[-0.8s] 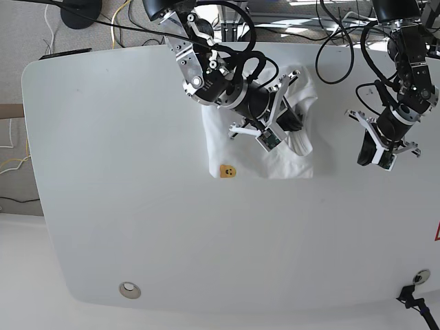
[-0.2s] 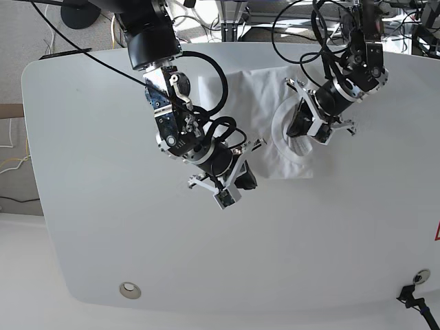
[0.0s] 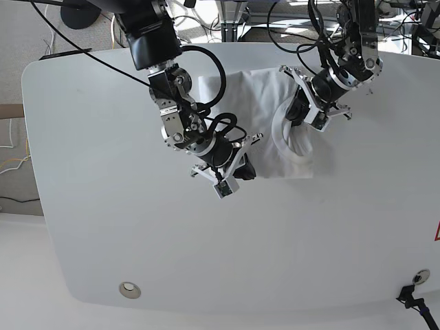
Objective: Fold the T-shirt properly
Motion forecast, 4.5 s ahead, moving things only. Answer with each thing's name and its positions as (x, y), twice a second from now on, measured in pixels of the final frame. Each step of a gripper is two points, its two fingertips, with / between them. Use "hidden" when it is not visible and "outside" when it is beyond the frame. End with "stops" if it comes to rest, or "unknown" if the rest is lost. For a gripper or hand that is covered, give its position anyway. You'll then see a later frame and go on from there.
white T-shirt: (258, 124) (260, 131) (261, 136) (260, 138) (252, 146) stops
robot's left gripper: (289, 122)/(289, 122) (289, 160)/(288, 160) (294, 179)/(294, 179) (289, 142)/(289, 142) (283, 156)/(283, 156) (315, 159)/(315, 159) (327, 80)/(326, 79) (328, 14)/(327, 14) (302, 5)/(301, 5) (307, 9)/(307, 9)
robot's right gripper: (250, 180)/(249, 181) (217, 146)/(216, 146) (212, 178)/(211, 179) (236, 182)/(236, 182) (211, 168)/(210, 169) (170, 173)/(169, 173) (136, 88)/(136, 88) (130, 3)/(129, 3) outside (155, 8)/(154, 8)

